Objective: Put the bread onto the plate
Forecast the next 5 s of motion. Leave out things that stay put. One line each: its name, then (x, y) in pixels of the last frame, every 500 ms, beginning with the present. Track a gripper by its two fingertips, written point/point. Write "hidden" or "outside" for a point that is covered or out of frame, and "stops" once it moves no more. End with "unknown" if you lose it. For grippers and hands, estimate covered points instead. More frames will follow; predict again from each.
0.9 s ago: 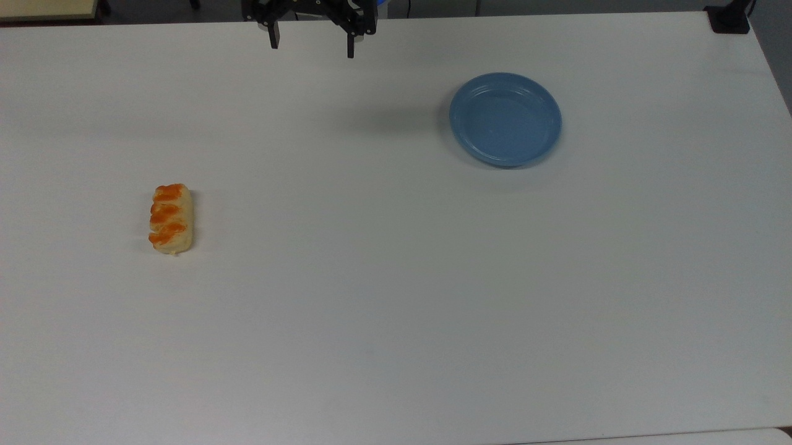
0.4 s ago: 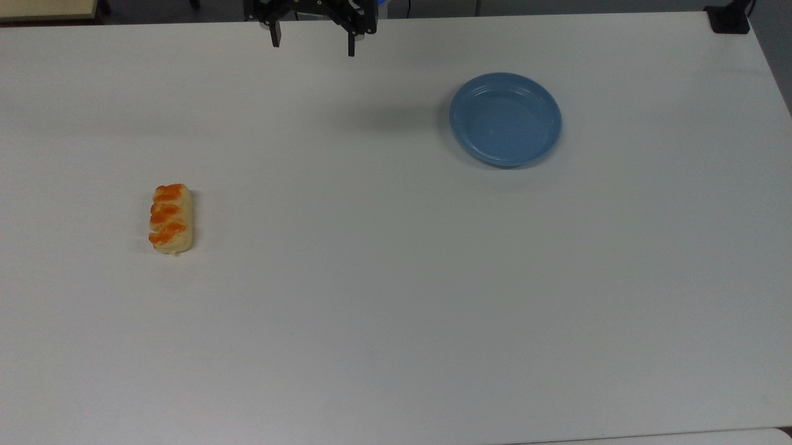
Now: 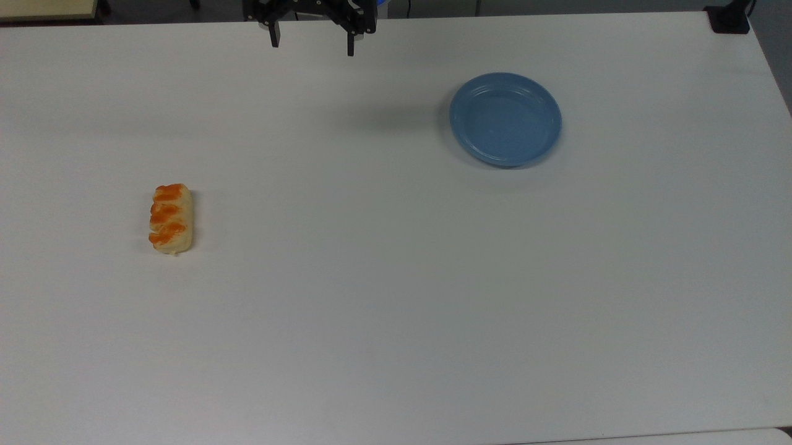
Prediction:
golden bread roll: (172, 219) (172, 219) (172, 219) (172, 219) (187, 223) (264, 237) (411, 163) (487, 131) (509, 118) stops
black robot gripper: (275, 47)/(350, 56) (209, 57)/(285, 60) (136, 140)/(205, 142) (142, 208)/(204, 209) (166, 223)/(215, 223) (250, 230)/(277, 227) (398, 157)/(421, 152) (472, 126)/(497, 122) (493, 115)/(524, 113) (488, 117)/(535, 120) (461, 121)/(517, 126)

